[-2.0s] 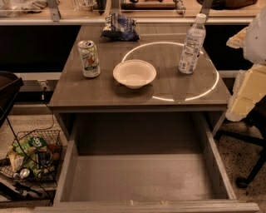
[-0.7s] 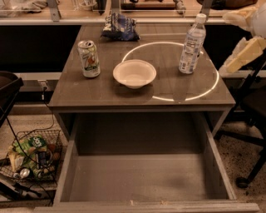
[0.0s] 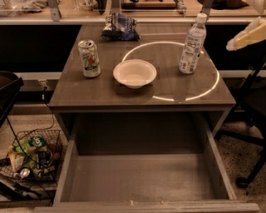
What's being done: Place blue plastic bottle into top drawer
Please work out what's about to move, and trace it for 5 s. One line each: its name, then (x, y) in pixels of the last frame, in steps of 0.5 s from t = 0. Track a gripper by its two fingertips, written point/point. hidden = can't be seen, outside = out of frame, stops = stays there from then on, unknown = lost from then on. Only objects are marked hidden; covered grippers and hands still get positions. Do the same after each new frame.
robot gripper: (229, 47)/(240, 0) (226, 46)/(243, 0) (221, 49)/(249, 2) (214, 52)/(251, 6) (207, 52)/(242, 8) (204, 44)/(237, 13) (199, 40)/(231, 17) (197, 46)/(226, 25) (193, 51)/(220, 31) (188, 56)/(213, 37) (180, 52)/(199, 38)

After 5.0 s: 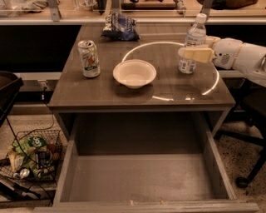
clear plastic water bottle: (192, 46) (185, 46) (184, 47) (183, 48) (186, 42) (196, 42) (217, 57) (227, 88) (222, 114) (210, 120) (180, 134)
robot gripper: (180, 52)/(199, 38) (178, 48)/(186, 37) (177, 47)/(184, 37) (175, 48)/(182, 38) (179, 43)/(186, 32) (189, 43)/(198, 30) (209, 61)/(219, 47) (219, 93)/(229, 77) (216, 120)/(224, 103) (204, 126)/(212, 109) (175, 141)/(179, 125)

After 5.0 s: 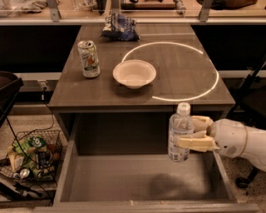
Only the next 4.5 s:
clear plastic water bottle: (180, 134) (148, 147) (126, 154) (116, 155) (111, 153) (110, 152) (112, 152) (112, 151) (112, 149) (113, 148)
robot gripper: (175, 141)/(179, 125) (143, 155)/(145, 137) (122, 162)/(124, 143) (112, 163)/(114, 143) (107, 161)/(109, 142) (106, 160)/(108, 141) (108, 159)/(110, 142) (108, 159)/(110, 142) (107, 157)/(110, 140) (107, 156)/(110, 139)

